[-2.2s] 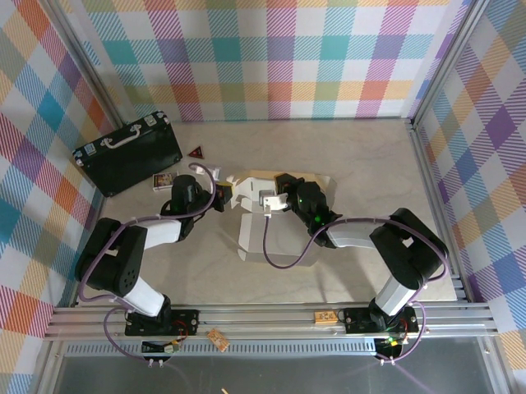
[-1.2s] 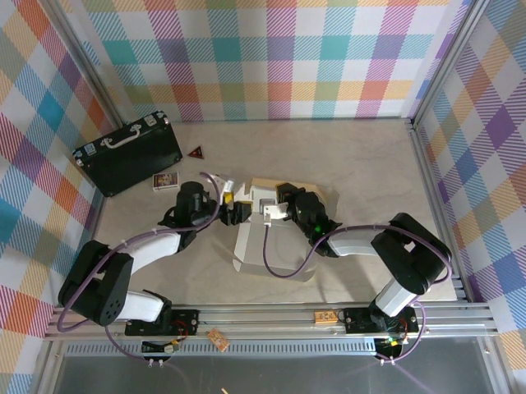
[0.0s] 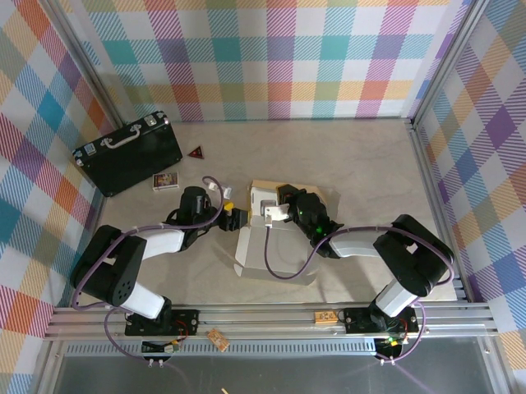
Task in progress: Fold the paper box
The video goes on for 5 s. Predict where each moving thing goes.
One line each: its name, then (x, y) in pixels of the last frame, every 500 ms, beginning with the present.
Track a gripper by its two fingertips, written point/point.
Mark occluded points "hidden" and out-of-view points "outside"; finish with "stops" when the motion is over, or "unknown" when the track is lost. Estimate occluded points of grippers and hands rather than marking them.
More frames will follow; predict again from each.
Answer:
cardboard paper box: (283, 228) (282, 225) (281, 226) (280, 228) (279, 229) (278, 230) (276, 232) (273, 231) (268, 228) stops
robot's left gripper: (234, 205)/(249, 212) (246, 200)/(257, 206) (253, 199)/(253, 199) (253, 198)/(254, 198) (257, 199)/(258, 199) (258, 196)/(262, 200) (261, 196)/(263, 197) (254, 197)/(254, 198) (240, 198)/(241, 199) stops
robot's right gripper: (279, 188)/(279, 187) (279, 187)/(279, 187) (280, 188)/(280, 186) (301, 163)/(320, 141) (287, 188)/(295, 187) (284, 195)/(288, 195) (283, 195)/(287, 195) (290, 183)/(301, 181) (319, 213)/(321, 213) (299, 205)/(299, 205) (342, 194)/(362, 194)

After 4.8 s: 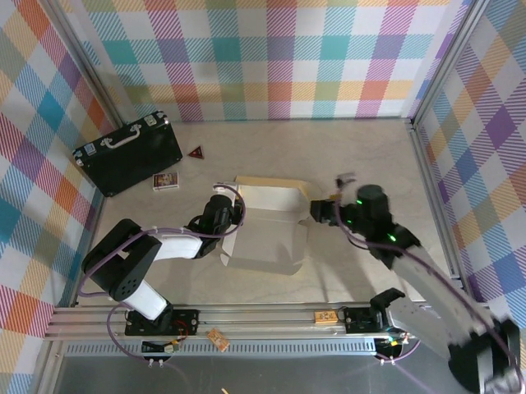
cardboard paper box: (267, 224) (267, 224) (266, 222) (265, 223) (265, 225) (262, 228) (258, 230) (264, 227) stops
robot's right gripper: (312, 202)/(329, 198) (314, 213)/(326, 208) (294, 215)/(298, 212) (308, 208)/(328, 196) (320, 211)/(326, 211) (299, 215)/(311, 211) (295, 225)/(308, 220) (304, 220)/(318, 216) (328, 217)/(333, 217) (305, 220)/(316, 217) (297, 212)/(305, 209)

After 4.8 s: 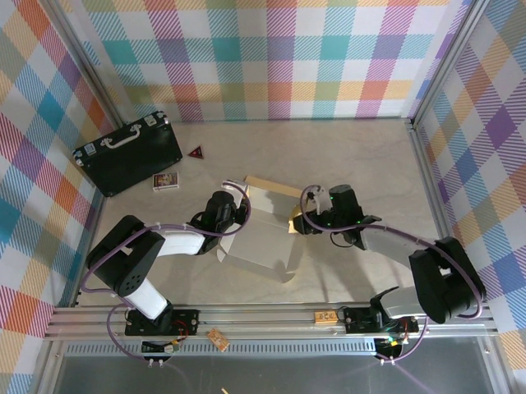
cardboard paper box: (264, 227) (271, 219) (273, 216) (271, 217) (269, 209) (272, 212) (274, 212) stops
robot's left gripper: (244, 198)/(245, 198) (241, 197)/(241, 197) (237, 199)/(237, 199) (233, 205)/(235, 205) (232, 214)/(234, 214) (228, 218)/(244, 215) (202, 203)/(222, 197) (202, 217)/(222, 211) (227, 200)/(247, 198) (228, 196)/(248, 193) (219, 195)/(239, 191)
robot's right gripper: (294, 221)/(306, 216) (294, 200)/(302, 197) (297, 194)/(298, 194) (296, 204)/(297, 204) (291, 213)/(294, 212) (293, 209)/(294, 208) (287, 207)/(288, 204) (274, 192)/(275, 173) (305, 159)/(327, 149) (282, 202)/(315, 206) (301, 201)/(301, 201)

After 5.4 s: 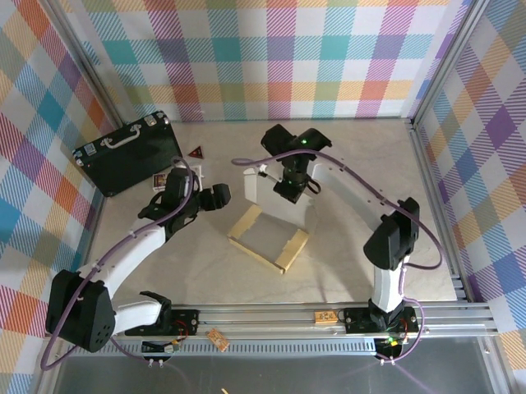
cardboard paper box: (274, 219) (249, 180) (248, 176) (245, 173) (247, 179) (252, 188) (255, 192) (255, 191) (257, 189) stops
robot's left gripper: (204, 193)/(225, 190) (208, 214)/(230, 213) (205, 204)/(226, 196) (214, 198)/(223, 195) (220, 204)/(223, 203) (225, 212)/(227, 212) (223, 219)/(227, 218) (224, 221)/(229, 220) (229, 217)/(234, 216) stops
robot's right gripper: (291, 192)/(292, 191) (270, 172)/(269, 149) (290, 176)/(311, 173) (271, 190)/(282, 194) (279, 199)/(279, 199) (286, 211)/(297, 209) (279, 208)/(295, 206) (282, 204)/(286, 203) (291, 203)/(292, 203) (289, 207)/(303, 203) (280, 210)/(296, 207)

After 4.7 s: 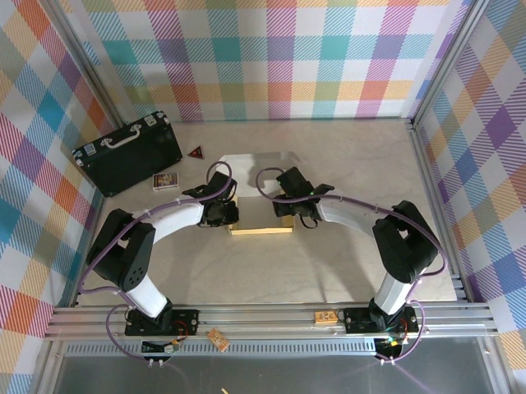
robot's left gripper: (228, 218)/(234, 217) (229, 220)/(234, 219) (227, 221)/(238, 219) (225, 215)/(235, 214) (231, 214)/(232, 214) (222, 212)/(233, 212) (218, 217)/(238, 217) (199, 205)/(224, 204) (221, 191)/(235, 194) (229, 187)/(239, 192) (233, 190)/(235, 191)
robot's right gripper: (281, 205)/(299, 201) (282, 208)/(296, 206) (289, 206)/(290, 205) (293, 206)/(294, 206) (293, 210)/(295, 210) (293, 210)/(295, 210) (282, 216)/(301, 211) (283, 215)/(298, 211) (287, 210)/(301, 209) (290, 209)/(299, 208) (293, 210)/(295, 209)

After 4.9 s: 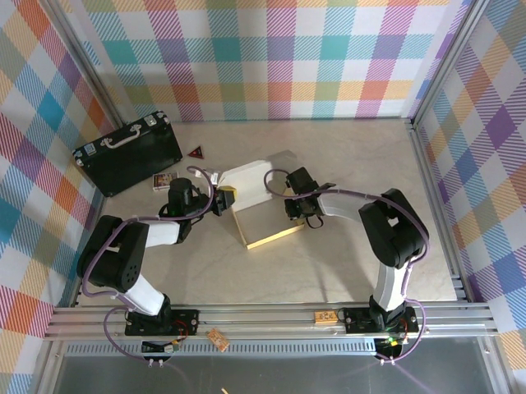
robot's right gripper: (291, 211)/(295, 210) (295, 208)/(297, 207) (286, 204)/(301, 199) (294, 203)/(306, 199) (299, 194)/(313, 191) (299, 199)/(304, 198) (296, 206)/(301, 204) (294, 204)/(295, 203) (294, 205)/(301, 202) (293, 207)/(302, 203) (298, 209)/(298, 209)

